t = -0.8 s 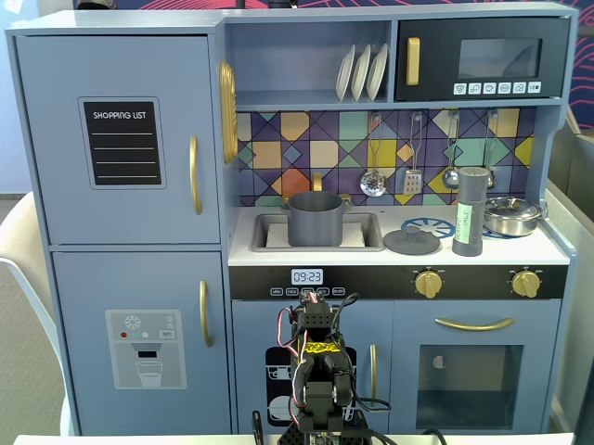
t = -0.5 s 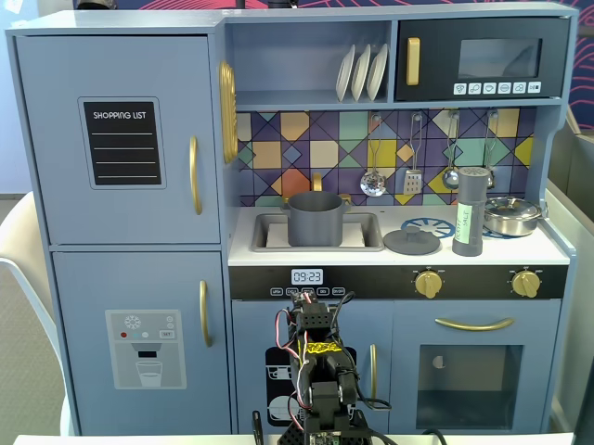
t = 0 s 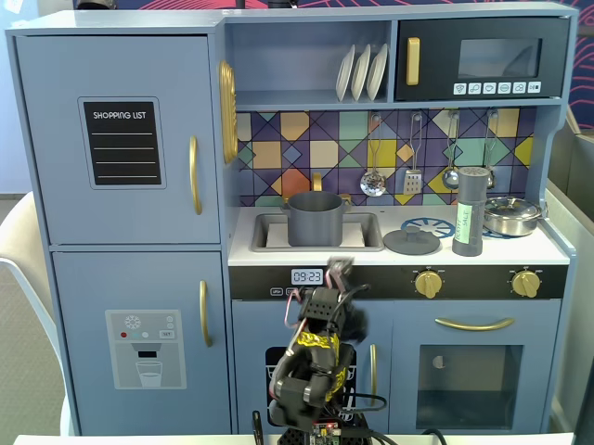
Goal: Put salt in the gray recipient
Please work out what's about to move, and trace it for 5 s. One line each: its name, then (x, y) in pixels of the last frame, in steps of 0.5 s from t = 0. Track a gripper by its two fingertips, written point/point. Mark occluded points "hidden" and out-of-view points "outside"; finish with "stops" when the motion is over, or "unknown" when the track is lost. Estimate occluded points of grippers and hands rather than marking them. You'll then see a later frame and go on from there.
gray salt shaker: (470, 211) (470, 211) (470, 211) (469, 207) (463, 188) (458, 168) (368, 157) (284, 177) (287, 169) (286, 164) (285, 159)
black robot gripper: (342, 306)/(357, 308) (381, 273)/(400, 275) (420, 241)/(444, 243) (451, 211)/(477, 213) (448, 192)/(475, 195) (446, 172)/(472, 176) (361, 148)/(380, 165) (290, 161)/(289, 190) (296, 156)/(285, 183) (296, 151)/(284, 178) (295, 146)/(282, 173)

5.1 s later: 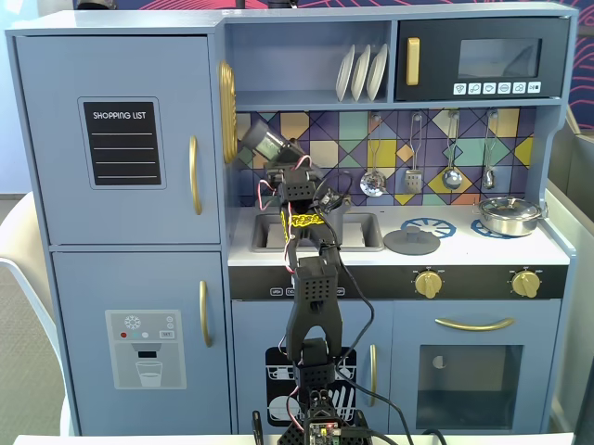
gray salt shaker: (285, 158) (291, 168) (313, 162) (394, 164) (450, 182) (463, 204) (472, 211) stops
black robot gripper: (295, 146)/(282, 172) (300, 154)/(290, 181) (314, 147)/(315, 176) (386, 159)/(407, 172) (439, 182)/(470, 183) (453, 202)/(482, 204) (462, 209)/(491, 211) (463, 208)/(494, 209) (450, 216)/(483, 220) (384, 250)/(410, 254) (317, 307)/(332, 309)

